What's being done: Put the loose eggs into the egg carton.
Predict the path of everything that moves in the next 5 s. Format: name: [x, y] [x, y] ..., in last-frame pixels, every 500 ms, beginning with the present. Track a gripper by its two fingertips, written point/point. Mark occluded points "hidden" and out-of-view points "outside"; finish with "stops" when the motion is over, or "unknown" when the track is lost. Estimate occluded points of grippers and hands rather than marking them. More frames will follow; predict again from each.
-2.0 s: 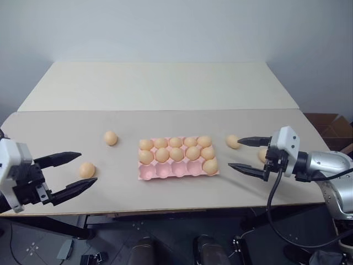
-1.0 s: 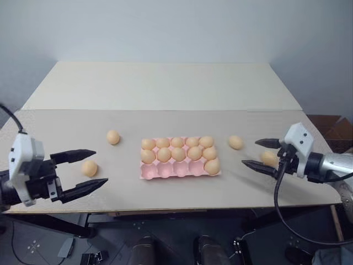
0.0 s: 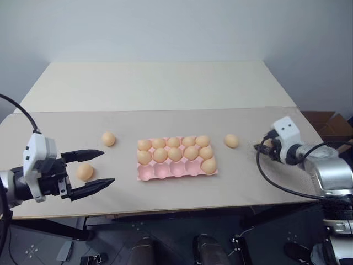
beige egg: [268, 145] [196, 147] [193, 166] stops
beige egg: [232, 141] [232, 141] [232, 141] [232, 141] [232, 141] [232, 141] [212, 147] [191, 153] [178, 165] [178, 168] [178, 168]
left gripper: [115, 179]/[104, 153] [118, 176]/[108, 149] [118, 176]/[108, 149] [100, 172]/[87, 146] [70, 188]/[55, 163] [90, 175]/[76, 148] [94, 175]/[79, 147] [97, 174]/[83, 147] [97, 177]/[84, 150] [86, 184]/[72, 158] [80, 183]/[61, 164]
right gripper: [254, 146]/[271, 139] [187, 151]/[200, 139] [184, 172]/[197, 157] [214, 155]/[227, 134] [255, 170]/[269, 151] [232, 145]/[248, 132] [208, 152]/[223, 139] [183, 158]/[198, 146] [175, 164]/[189, 148] [206, 163]/[217, 142] [237, 170]/[245, 147]

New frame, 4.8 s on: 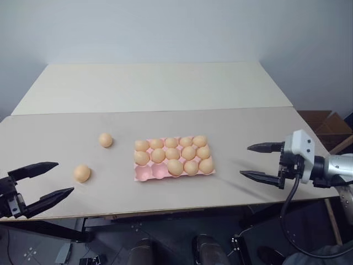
beige egg: [85, 171] [85, 171] [85, 171] [116, 167] [146, 163] [161, 165] [163, 168] stops
left gripper: [74, 188]/[59, 164] [89, 176]/[64, 163] [98, 171]/[74, 167] [126, 168]/[108, 161] [155, 166]/[142, 156] [150, 161]/[138, 144] [113, 167]/[97, 145] [86, 175]/[66, 157] [104, 151]/[83, 142] [120, 139]/[102, 136] [128, 136]/[111, 132]
right gripper: [239, 172]/[247, 149] [234, 168]/[242, 144] [231, 165]/[238, 140] [229, 166]/[237, 142] [227, 167]/[236, 143] [226, 168]/[236, 144] [226, 168]/[235, 143] [225, 164]/[233, 140] [224, 162]/[232, 138] stops

